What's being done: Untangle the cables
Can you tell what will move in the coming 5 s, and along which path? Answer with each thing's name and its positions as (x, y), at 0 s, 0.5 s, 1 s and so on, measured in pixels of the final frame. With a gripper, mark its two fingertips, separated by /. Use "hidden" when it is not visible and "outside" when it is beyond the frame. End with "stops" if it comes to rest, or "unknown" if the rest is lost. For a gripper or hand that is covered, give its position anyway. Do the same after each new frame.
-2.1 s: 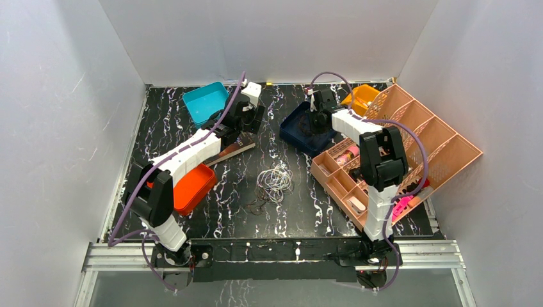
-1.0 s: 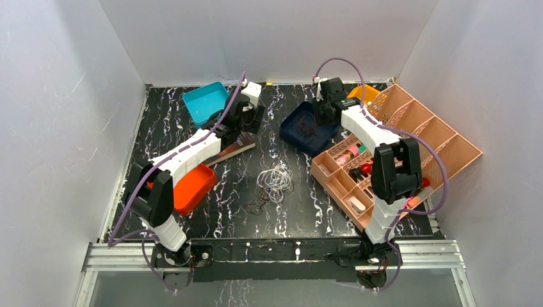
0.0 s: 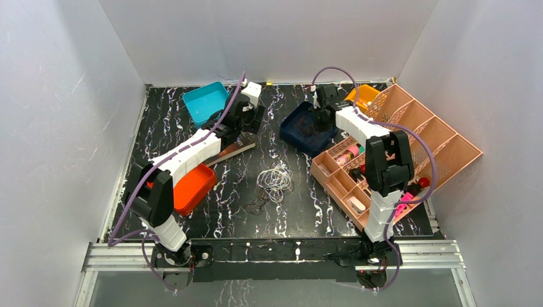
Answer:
robot's left gripper: (238, 114)/(256, 121) (238, 114)/(255, 121) (238, 114)/(255, 121) (237, 114)/(255, 120) (238, 116)/(257, 122) (244, 142)/(263, 146) (241, 192)/(259, 195) (245, 190)/(259, 190) (249, 187)/(258, 186) (255, 189)/(257, 189) (253, 177)/(254, 177)
robot's right gripper: (318, 131)/(318, 131) (315, 138)/(315, 138) (314, 136)/(316, 136) (314, 118)/(323, 116) (310, 121)/(320, 120) (308, 152)/(317, 151) (301, 170)/(309, 168) (299, 170)/(308, 168) (299, 170)/(308, 168) (299, 170)/(308, 168) (295, 168)/(305, 165)

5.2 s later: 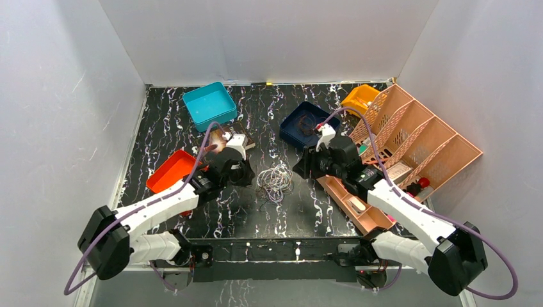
brown cable: (256, 188) (253, 179) (251, 175) (250, 165) (248, 151) (246, 134) (243, 96) (242, 55) (228, 43) (226, 50) (235, 60)
robot's left gripper: (253, 174)/(254, 174) (254, 159)/(255, 159) (255, 155)/(256, 155) (254, 141)/(255, 141) (252, 122)/(253, 122) (252, 110)/(254, 111) (254, 73)/(256, 74) (234, 31)/(237, 31) outside (222, 6)/(225, 7) (234, 40)/(236, 40)
robot's right gripper: (293, 168)/(302, 165) (273, 167)/(282, 162) (261, 161)/(270, 155) (263, 161)/(272, 156) (258, 168)/(266, 159) (252, 171)/(259, 161) (249, 179)/(254, 173) (252, 190)/(257, 184) (256, 196)/(260, 190) (259, 190)/(265, 182) (274, 180)/(283, 167)

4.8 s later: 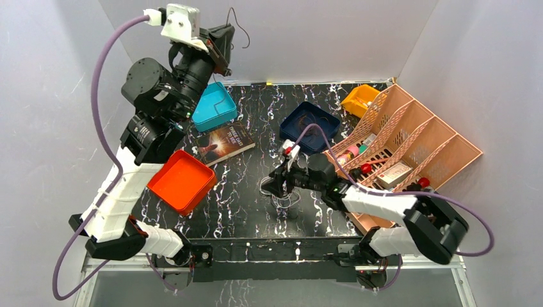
brown cable: (228, 58) (245, 64) (266, 68) (292, 69) (300, 73) (304, 88) (305, 106) (304, 113) (304, 119) (304, 120) hidden
robot's left gripper: (231, 25)/(233, 26) (238, 44)/(241, 44) (269, 57)/(271, 58) (297, 56)/(299, 57) (308, 52)/(309, 52) (315, 69)/(316, 70) (316, 84)/(317, 84) (316, 98)/(318, 98) (311, 114)/(314, 115) (303, 107)/(315, 111) (249, 94)/(264, 97)
robot's right gripper: (261, 186)/(269, 175) (282, 174)/(295, 162) (298, 157)/(315, 146) (311, 160)/(328, 151) (313, 161)/(330, 153) (313, 163)/(330, 155) (314, 165)/(332, 157) (314, 165)/(331, 158) (312, 166)/(330, 158) (311, 166)/(328, 159) (305, 155)/(324, 149)

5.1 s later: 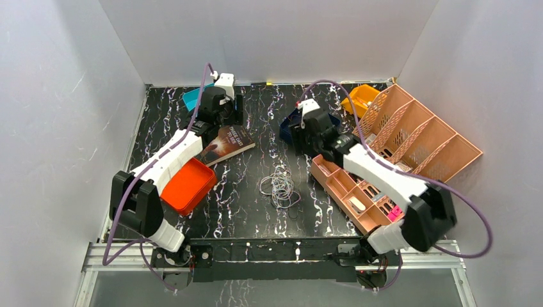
robot's left gripper: (225, 111)/(242, 112) (221, 111)/(238, 113) (216, 110)/(233, 111) (216, 110)/(233, 111) (216, 110)/(232, 111) (216, 110)/(233, 111) (216, 110)/(232, 111) (217, 113)/(233, 113) (222, 143)/(238, 142) (253, 161)/(270, 164) (263, 166)/(277, 170)
robot's right gripper: (295, 146)/(311, 141) (288, 131)/(301, 125) (289, 126)/(299, 120) (291, 124)/(295, 121) (296, 121)/(297, 121) (303, 114)/(304, 114) (300, 119)/(306, 117) (302, 135)/(310, 133) (304, 173)/(312, 170) stops

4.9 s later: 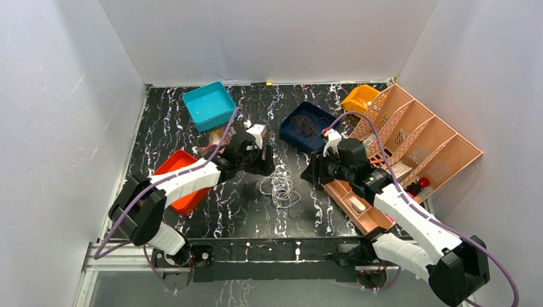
white cable: (279, 188) (279, 188) (277, 183) (272, 178) (271, 177) (273, 175) (268, 189) (268, 200) (270, 208) stops
thin black cable: (281, 192) (281, 192) (278, 185) (275, 179) (272, 174) (269, 159) (264, 128) (263, 90) (255, 59) (243, 52) (248, 59)
robot's left gripper: (259, 164)/(275, 168) (269, 167)/(276, 169) (271, 161)/(273, 162) (267, 149)/(268, 149) (270, 145)/(271, 145) (273, 123)/(274, 124) (263, 79)/(265, 80) (253, 51)/(255, 51) (234, 19)/(237, 20) outside (237, 9)/(240, 10)
robot's right gripper: (301, 175)/(310, 172) (301, 177)/(310, 174) (300, 175)/(311, 171) (283, 160)/(296, 153) (268, 152)/(279, 147) (260, 157)/(270, 152) (261, 179)/(270, 174) (266, 196)/(275, 191) (272, 204)/(281, 198) (279, 208)/(290, 201) (282, 202)/(294, 193)

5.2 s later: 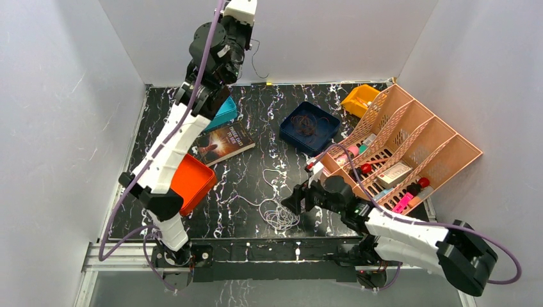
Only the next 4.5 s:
thin black cable: (254, 61) (226, 66) (214, 86) (209, 94) (210, 103) (211, 106) (211, 103) (213, 106) stops
robot's left gripper: (238, 11)/(240, 12) (214, 26)/(216, 26) (195, 40)/(197, 40) (193, 52)/(194, 52) (203, 73)/(205, 73) (208, 96)/(209, 96) (204, 78)/(205, 78) (205, 93)/(211, 93) (201, 99)/(217, 98) (195, 95)/(216, 94)

